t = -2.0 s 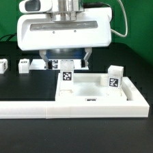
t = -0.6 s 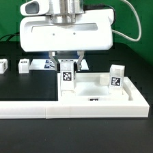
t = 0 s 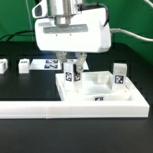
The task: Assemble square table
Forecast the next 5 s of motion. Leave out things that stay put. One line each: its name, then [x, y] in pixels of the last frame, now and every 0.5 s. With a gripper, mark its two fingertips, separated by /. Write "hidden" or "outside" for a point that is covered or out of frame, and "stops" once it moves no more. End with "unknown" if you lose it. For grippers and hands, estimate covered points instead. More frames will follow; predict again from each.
gripper: [67, 71]/[77, 72] [68, 70]/[76, 72] [63, 71]/[84, 73] [61, 71]/[88, 71] [61, 72]/[89, 70] [58, 73]/[85, 70] [66, 72]/[78, 71] [66, 73]/[78, 72] [67, 72]/[78, 73] [68, 73]/[77, 74] [62, 73]/[84, 75]

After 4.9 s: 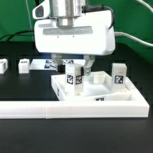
gripper: [62, 73]/[84, 75] [59, 74]/[88, 74] [62, 74]/[90, 72] [62, 75]/[86, 72] [69, 74]/[80, 73] [68, 74]/[81, 73] [68, 74]/[80, 74] [68, 73]/[78, 75] [65, 73]/[85, 76] [62, 74]/[90, 75] [61, 76]/[89, 74]

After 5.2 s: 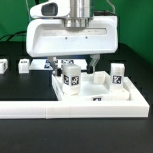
gripper: [60, 76]/[87, 74] [64, 76]/[79, 74] [65, 75]/[77, 75] [67, 75]/[80, 75] [68, 75]/[77, 76] [65, 74]/[85, 77] [60, 75]/[88, 76] [58, 76]/[87, 75] [56, 77]/[83, 75] [63, 76]/[76, 76] [64, 76]/[76, 77]

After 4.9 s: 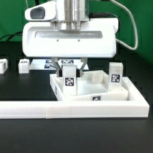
white table leg: [70, 81] [72, 81] [75, 81] [75, 81] [75, 81] [75, 81] [75, 81] [75, 81] [75, 81] [76, 81] [81, 81]
white square tabletop: [88, 87] [86, 87] [85, 87] [85, 87] [85, 87] [85, 87] [85, 87] [85, 87] [84, 87] [84, 87] [81, 87]
white table leg: [115, 77] [116, 75] [115, 74] [115, 74] [115, 74] [115, 74] [115, 74] [115, 74] [115, 74] [115, 74] [112, 71]
gripper: [63, 77]/[76, 77] [67, 76]/[77, 77] [71, 76]/[77, 78] [70, 75]/[84, 79] [66, 76]/[91, 78] [65, 77]/[93, 76] [63, 78]/[91, 76] [64, 78]/[85, 75] [69, 78]/[80, 76] [68, 77]/[81, 77] [76, 77]/[88, 78]

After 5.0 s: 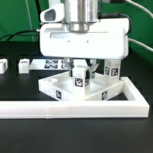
white table leg: [81, 81] [82, 81] [82, 81] [82, 81] [82, 81] [82, 81] [79, 81] [74, 82] stops
white square tabletop: [81, 87] [81, 87] [81, 87] [81, 87] [81, 87] [81, 87] [85, 87] [92, 88] stops
white table leg: [112, 71] [112, 71] [112, 71] [112, 71] [112, 71] [112, 71] [115, 73] [120, 78] stops
gripper: [76, 77]/[88, 78] [75, 77]/[90, 79] [69, 77]/[97, 78] [68, 77]/[96, 76] [70, 78]/[94, 75] [74, 78]/[87, 76] [71, 77]/[83, 77] [67, 77]/[81, 77] [62, 71]/[89, 71] [56, 65]/[83, 64] [56, 66]/[83, 65]

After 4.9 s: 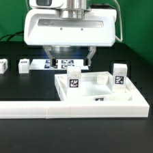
gripper: [56, 66]/[83, 65] [56, 66]/[83, 66] [49, 67]/[76, 67] [46, 71]/[72, 70] [47, 75]/[73, 73] [41, 84]/[66, 82] [41, 86]/[66, 83] [43, 90]/[68, 87] [47, 92]/[71, 90] [58, 91]/[62, 91] [58, 91]/[61, 91]

